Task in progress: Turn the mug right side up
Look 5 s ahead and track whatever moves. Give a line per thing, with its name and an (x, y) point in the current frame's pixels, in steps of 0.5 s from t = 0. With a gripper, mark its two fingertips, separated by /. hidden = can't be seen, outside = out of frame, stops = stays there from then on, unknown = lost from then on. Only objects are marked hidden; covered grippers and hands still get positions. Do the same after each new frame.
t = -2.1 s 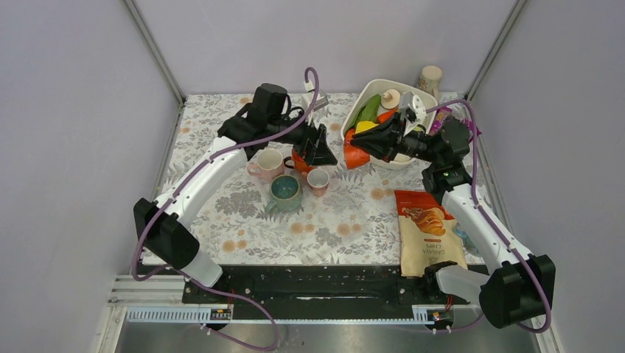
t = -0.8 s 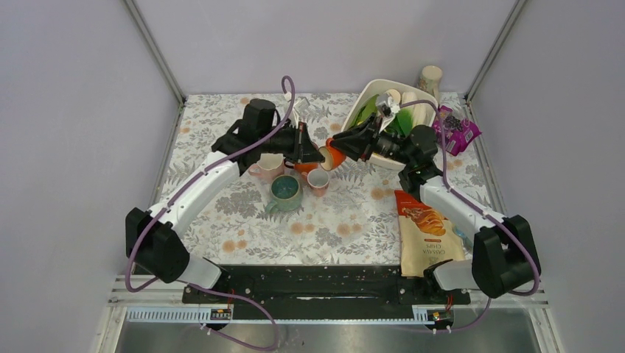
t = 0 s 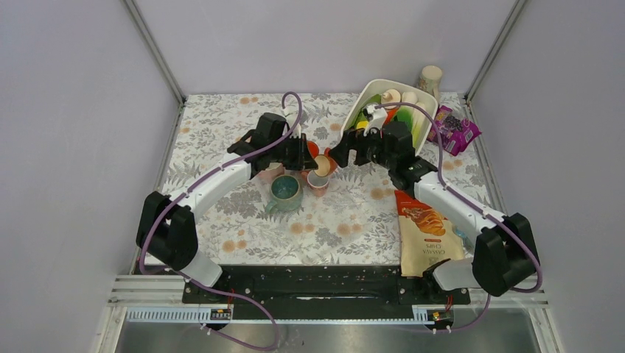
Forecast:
small orange mug: (325, 165) (323, 164) (324, 163) (322, 180) (312, 212) (300, 223) (295, 222) stops
robot's left gripper: (317, 166)/(317, 166) (315, 164)/(315, 164) (315, 163)/(315, 163) (284, 155)/(301, 162) (236, 154)/(256, 159) (229, 156)/(248, 158) (229, 156)/(249, 159) (230, 156)/(249, 159) (232, 156)/(250, 159) (235, 156)/(252, 160) (237, 157)/(253, 161)
robot's right gripper: (329, 152)/(350, 145) (327, 161)/(351, 155) (331, 157)/(333, 157) (334, 169)/(334, 169) (306, 211)/(306, 211) (295, 222)/(295, 222) (297, 223)/(290, 211) (304, 191)/(304, 170) (404, 163)/(433, 170) (451, 200)/(458, 226) (474, 213)/(471, 240)

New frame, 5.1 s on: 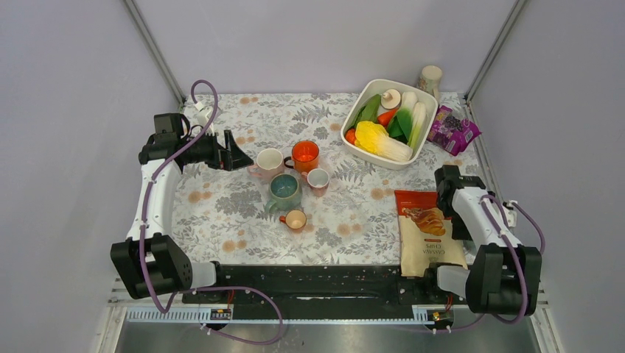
blue mug with yellow inside: hidden hidden hidden hidden (424, 179) (407, 187) (387, 193) (382, 190) (379, 191) (376, 192) (370, 194)
robot's left gripper: (237, 157)/(253, 161) (237, 157)/(253, 161) (237, 157)/(253, 161) (236, 157)/(253, 161) (246, 158)/(263, 164) (293, 167)/(306, 188) (333, 169)/(338, 198) (358, 185)/(361, 214) (358, 168)/(367, 194) (361, 178)/(367, 194) (359, 189)/(360, 189)
robot's right gripper: (475, 212)/(472, 238) (472, 212)/(471, 225) (461, 190)/(464, 195) (436, 171)/(440, 175) (417, 172)/(422, 174) (401, 174)/(404, 176) (380, 176)/(382, 178) (378, 169)/(379, 171) (378, 166)/(378, 168) (377, 165)/(377, 167) (372, 163)/(371, 164)

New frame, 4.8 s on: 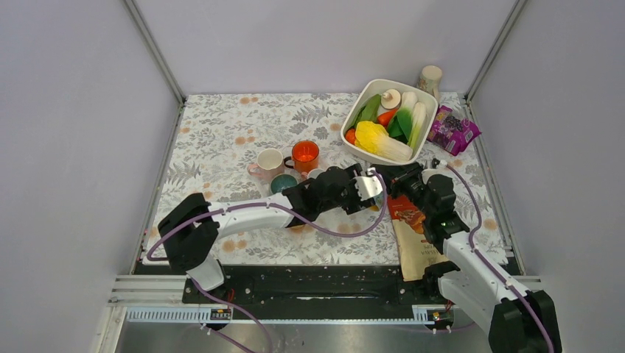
blue mug with yellow inside: (374, 193) (365, 196) (356, 203) (358, 206) (359, 205) (355, 202) (354, 196) (352, 196) (355, 196) (372, 190) (355, 216)
robot's left gripper: (359, 177)/(367, 196) (349, 191)/(350, 192) (338, 201)/(340, 204) (342, 191)/(349, 204) (346, 194)/(348, 197) (344, 191)/(344, 192) (343, 191)/(344, 192) (341, 188)/(342, 189) (343, 189)/(344, 190) (339, 175)/(351, 188) (277, 145)/(294, 164)
robot's right gripper: (372, 165)/(371, 167) (365, 167)/(365, 169) (352, 177)/(352, 179) (352, 174)/(352, 176) (356, 172)/(355, 174) (346, 163)/(348, 176) (355, 170)/(371, 186) (356, 198)/(382, 201) (359, 194)/(378, 193) (389, 193)/(391, 193) (354, 203)/(355, 201)

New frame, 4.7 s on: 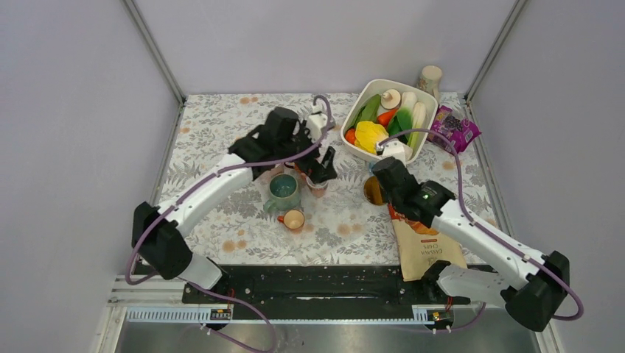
blue mug with yellow inside: (379, 188) (339, 235) (313, 235) stops
robot's left gripper: (321, 156)/(337, 175) (252, 148)/(272, 165) (236, 158)/(258, 170) (236, 157)/(257, 170) (236, 157)/(257, 170) (233, 160)/(255, 173) (230, 165)/(253, 178) (230, 144)/(252, 152) (228, 130)/(251, 137) (228, 122)/(252, 130) (222, 115)/(247, 123)
robot's right gripper: (388, 186)/(391, 186) (336, 225)/(336, 223) (307, 223)/(306, 221) (306, 228)/(305, 226) (308, 231)/(301, 219) (309, 199)/(311, 167) (393, 114)/(424, 108) (430, 86)/(455, 85) (426, 73)/(444, 81) (428, 72)/(437, 84) (422, 80)/(432, 90)

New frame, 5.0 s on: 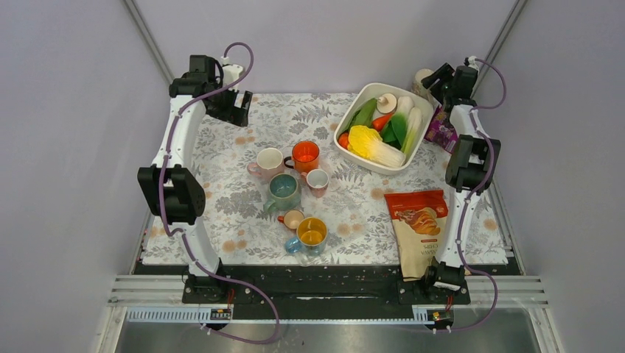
robot's right gripper: (422, 81)/(432, 91) (420, 96)/(435, 105) (418, 92)/(435, 101) (422, 92)/(441, 102) (432, 80)/(448, 90) (426, 89)/(447, 98) (406, 87)/(430, 80) (414, 92)/(436, 84) (409, 90)/(432, 83) (447, 76)/(465, 87) (433, 82)/(441, 98)

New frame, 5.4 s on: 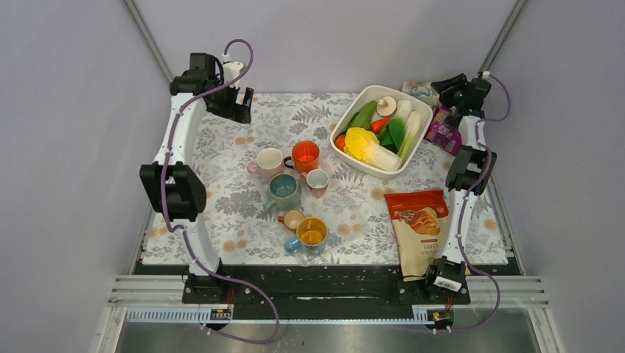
tall cream patterned mug: (421, 94) (419, 95) (444, 75) (379, 115) (357, 192) (344, 198) (339, 196) stops
robot's left gripper: (226, 113)/(250, 120) (226, 112)/(249, 120) (226, 113)/(250, 120) (232, 121)/(255, 127) (235, 123)/(257, 129) (236, 129)/(258, 135) (235, 128)/(257, 135) (234, 128)/(256, 135) (213, 133)/(241, 136) (189, 166)/(217, 161) (189, 182)/(215, 172)
robot's right gripper: (431, 84)/(434, 92) (431, 83)/(432, 84) (443, 59)/(445, 59) (379, 103)/(380, 101) (357, 205)/(356, 202) (340, 207)/(339, 205) (338, 214)/(337, 210) (339, 205)/(337, 176) (418, 138)/(448, 139) (441, 171)/(468, 183) (441, 175)/(467, 188)

